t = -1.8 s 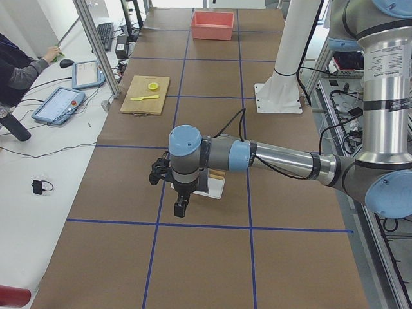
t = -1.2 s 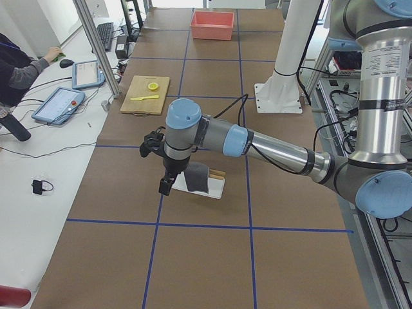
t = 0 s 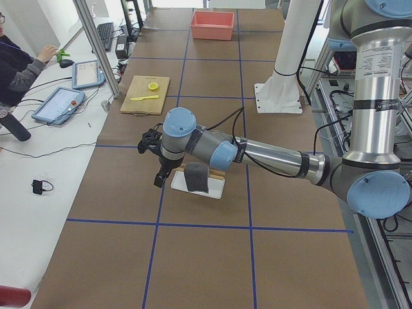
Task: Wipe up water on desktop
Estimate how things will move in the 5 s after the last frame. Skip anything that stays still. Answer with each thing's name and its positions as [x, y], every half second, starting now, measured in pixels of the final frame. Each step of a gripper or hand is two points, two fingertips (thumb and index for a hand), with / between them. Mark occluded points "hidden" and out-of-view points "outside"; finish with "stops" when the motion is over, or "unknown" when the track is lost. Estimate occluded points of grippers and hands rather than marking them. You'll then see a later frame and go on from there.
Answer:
gray and pink cloth: [197, 177] [197, 177] [197, 177] [197, 177] [197, 177] [197, 177] [197, 177] [191, 168] [183, 158] [176, 148] [177, 127]
person's hand: [53, 48]/[58, 49] [28, 42]/[29, 42] [3, 37]/[1, 35] [4, 37]/[1, 35] [4, 40]/[4, 37] [5, 42]/[7, 38] [6, 45]/[9, 40] stops
robot's left gripper: [161, 184]/[172, 165] [175, 181]/[184, 163] [185, 179]/[193, 163] [188, 180]/[195, 167] [190, 177]/[194, 170] [191, 176]/[195, 169] [191, 175]/[194, 170] [192, 173]/[193, 171] [192, 165]/[192, 165] [177, 146]/[177, 146] [168, 120]/[168, 119]

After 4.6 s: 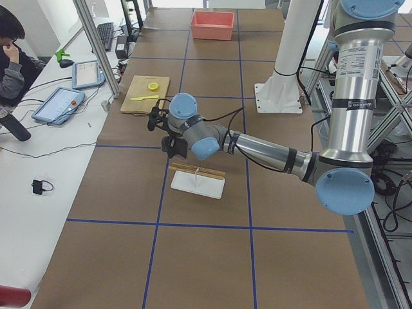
gray and pink cloth: [175, 147] [177, 124] [180, 100] [184, 83] [189, 71] [195, 60] [198, 57] stops
person's hand: [5, 47]/[11, 42] [4, 47]/[11, 42] [4, 48]/[11, 42] [3, 48]/[11, 42] [2, 48]/[10, 41] [2, 48]/[10, 41] [13, 49]/[15, 43] [12, 45]/[16, 39] [20, 49]/[26, 46] [32, 55]/[37, 56] [40, 59]/[45, 64]
robot's left gripper: [174, 142]/[174, 141] [169, 116]/[169, 115] [178, 89]/[178, 88] [190, 68]/[190, 68] [193, 61]/[192, 60] [196, 54]/[196, 54] [198, 52]/[198, 51] stops
robot's right gripper: outside [203, 2]/outside [197, 11]/[194, 7] [193, 26]/[187, 20] [198, 46]/[191, 39] [206, 62]/[199, 52] [212, 67]/[204, 57] [212, 68]/[205, 59] [208, 66]/[205, 62] [207, 65]/[205, 62] [206, 62]/[206, 62]

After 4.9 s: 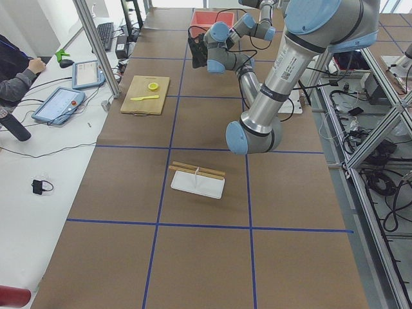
gray and pink cloth: [200, 57] [200, 58] [200, 59] [200, 64] [203, 85] [204, 95] stops
robot's left gripper: [200, 51]/[200, 50] [200, 51]/[200, 51] [200, 53]/[200, 52] [199, 57]/[199, 56] [201, 68]/[198, 53] [201, 71]/[198, 55] [192, 85]/[192, 68] [176, 111]/[182, 95] [156, 158]/[169, 142] [150, 179]/[164, 161] [150, 181]/[165, 162]
robot's right gripper: [206, 63]/[206, 62] [205, 62]/[205, 62] [205, 60]/[205, 60] [205, 60]/[205, 60] [204, 59]/[204, 59] [202, 59]/[202, 59] [201, 61]/[199, 58] [200, 66]/[198, 57] [199, 75]/[198, 67] [197, 84]/[198, 76] [200, 87]/[200, 79]

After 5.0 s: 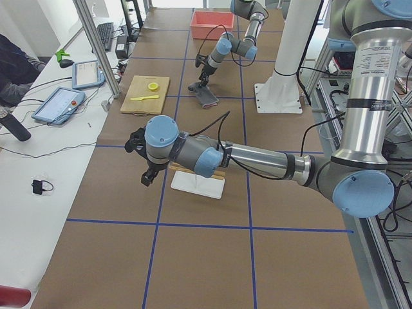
gray and pink cloth: [204, 95] [204, 93] [204, 88] [206, 77] [208, 65] [211, 65] [210, 71] [206, 79] [205, 82] [213, 68] [216, 57]
robot's left gripper: [150, 181]/[165, 162] [150, 181]/[165, 163] [151, 183]/[165, 164] [158, 201]/[169, 180] [167, 231]/[176, 208] stops
robot's right gripper: [200, 87]/[200, 79] [200, 85]/[200, 83] [198, 75]/[198, 75] [200, 58]/[200, 57] [204, 47]/[204, 47] [213, 48]/[213, 47] [206, 69]/[206, 69] [198, 80]/[198, 80] [205, 71]/[205, 70] [215, 52]/[215, 51] [216, 43]/[216, 42]

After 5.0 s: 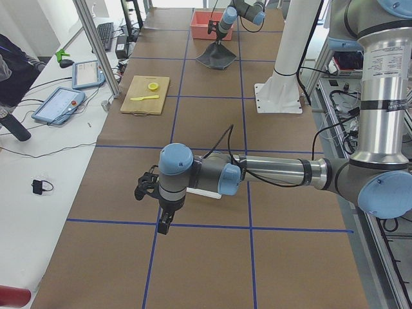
gray and pink cloth: [216, 57] [214, 66] [211, 81] [206, 83] [204, 69] [214, 48] [223, 26] [228, 13] [228, 9] [225, 9] [226, 13]
robot's right gripper: [217, 43]/[217, 42] [210, 63]/[210, 63] [207, 81]/[207, 81] [202, 74]/[202, 74] [204, 46]/[204, 46] [210, 19]/[210, 19] [222, 2]/[222, 2] outside outside outside outside

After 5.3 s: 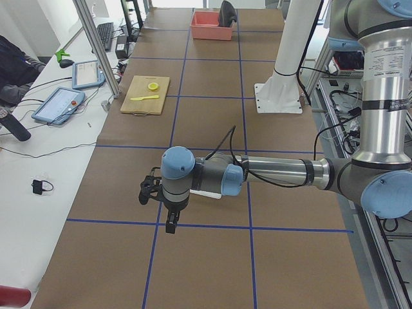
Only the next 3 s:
robot's right gripper: outside outside [218, 0]/outside stops

